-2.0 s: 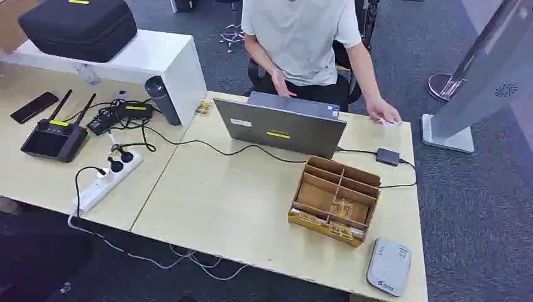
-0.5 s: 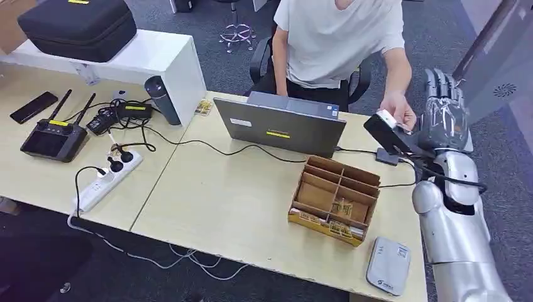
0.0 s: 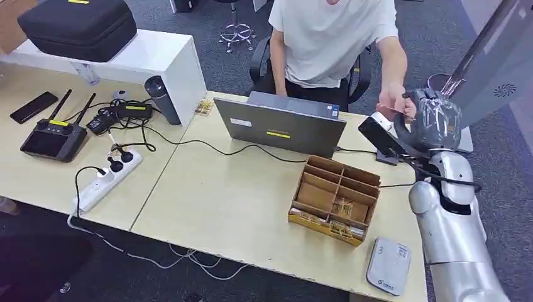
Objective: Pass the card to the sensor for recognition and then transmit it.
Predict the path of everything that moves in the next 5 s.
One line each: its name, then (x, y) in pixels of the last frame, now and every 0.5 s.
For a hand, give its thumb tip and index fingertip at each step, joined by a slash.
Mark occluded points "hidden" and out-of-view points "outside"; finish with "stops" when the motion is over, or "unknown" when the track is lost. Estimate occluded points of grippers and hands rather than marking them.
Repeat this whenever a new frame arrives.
white ID card: (406, 103) (405, 100) (419, 128) (453, 197) (445, 233) (411, 244) (396, 247) (403, 198) (406, 182) (415, 106) (415, 102)
robot hand: (398, 118)/(408, 94) (403, 105)/(404, 98) (418, 133)/(429, 122) (452, 201)/(466, 195) (443, 237)/(456, 233) (408, 247)/(415, 241) (392, 249)/(395, 242) (400, 201)/(404, 194) (402, 184)/(407, 177) (411, 111)/(420, 99) (412, 113)/(427, 93)
human hand on the left: (288, 98)/(282, 103) (291, 96)/(287, 102) (299, 92)/(296, 99) (307, 85)/(304, 96) (310, 83)/(308, 94) (310, 82)/(308, 94) (310, 82)/(309, 93) (306, 86)/(305, 97) (305, 89)/(307, 99) stops
human hand on the right: (401, 107)/(407, 113) (369, 86)/(368, 96) (321, 67)/(321, 75) (310, 78)/(310, 88) (306, 82)/(306, 93) (305, 81)/(306, 93) (306, 81)/(307, 93) (346, 77)/(339, 91) (392, 113)/(381, 134) (410, 98)/(402, 124) (416, 102)/(411, 113)

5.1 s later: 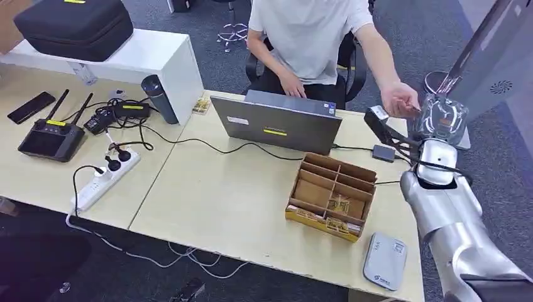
white ID card: (414, 106) (354, 116) (347, 123) stops
robot hand: (412, 118)/(428, 96) (400, 134)/(420, 82) (383, 161)/(409, 111) (371, 194)/(398, 146) (354, 215)/(375, 168) (338, 237)/(351, 190) (324, 249)/(333, 204) (314, 246)/(321, 202) (317, 239)/(322, 195) (323, 237)/(331, 192) (330, 236)/(340, 190)
human hand on the left: (302, 88)/(304, 98) (302, 88)/(305, 97) (304, 87)/(307, 97) (305, 86)/(307, 96) (306, 83)/(307, 94) (307, 81)/(306, 93) (308, 79)/(306, 91) stops
human hand on the right: (417, 105)/(412, 112) (355, 107)/(357, 117) (346, 109)/(352, 121) (340, 104)/(345, 117) (327, 96)/(329, 108) (314, 87)/(313, 99) (306, 81)/(303, 93) stops

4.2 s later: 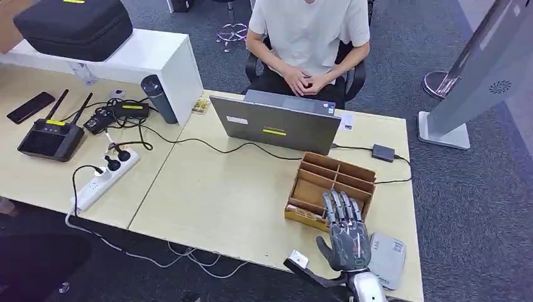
yellow patterned card: (336, 224) (336, 224) (336, 224) (336, 224) (336, 224) (336, 223) (336, 219) (336, 218) (354, 127) (371, 82) (371, 110)
yellow patterned card: (306, 214) (306, 214) (306, 214) (306, 214) (306, 214) (305, 214) (304, 214) (303, 216) (306, 203) (307, 198) (307, 198)
robot hand: (319, 238)/(325, 194) (326, 236)/(335, 191) (333, 235)/(344, 189) (340, 234)/(354, 186) (338, 231)/(347, 197) (336, 228)/(339, 208) (335, 222)/(335, 214) (333, 223)/(336, 214) (352, 133)/(358, 121) (369, 90)/(377, 74) (385, 95)/(398, 62)
human hand on the left: (310, 76)/(307, 88) (310, 76)/(307, 89) (309, 76)/(307, 89) (309, 77)/(306, 89) (309, 77)/(306, 89) (309, 77)/(306, 89) (309, 78)/(306, 89) (305, 85)/(305, 95) (299, 90)/(295, 97) (296, 92)/(290, 98) (296, 92)/(290, 98)
human hand on the right: (305, 79)/(303, 91) (305, 79)/(303, 91) (304, 79)/(303, 91) (304, 79)/(303, 92) (305, 80)/(303, 92) (305, 80)/(304, 92) (306, 80)/(304, 92) (351, 86)/(341, 95) (353, 113)/(344, 121) (364, 97)/(358, 109) (370, 98)/(370, 109)

